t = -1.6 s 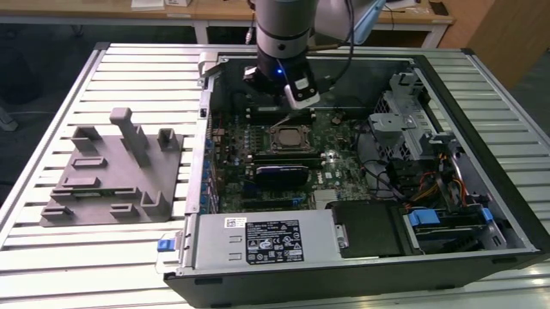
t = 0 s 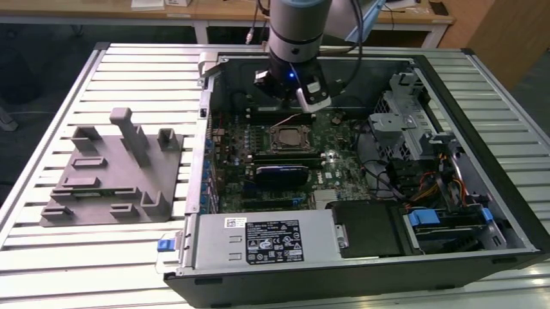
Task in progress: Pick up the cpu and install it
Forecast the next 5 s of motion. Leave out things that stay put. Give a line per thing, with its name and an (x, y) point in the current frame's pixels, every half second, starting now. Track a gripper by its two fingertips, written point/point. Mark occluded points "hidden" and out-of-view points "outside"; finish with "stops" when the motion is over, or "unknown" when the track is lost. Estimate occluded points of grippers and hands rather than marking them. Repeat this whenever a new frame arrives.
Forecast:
gripper: (286, 113)/(285, 113) (287, 115)/(287, 115) (289, 117)/(289, 117) (292, 118)/(292, 118) (293, 120)/(293, 120) (293, 122)/(293, 122) stops

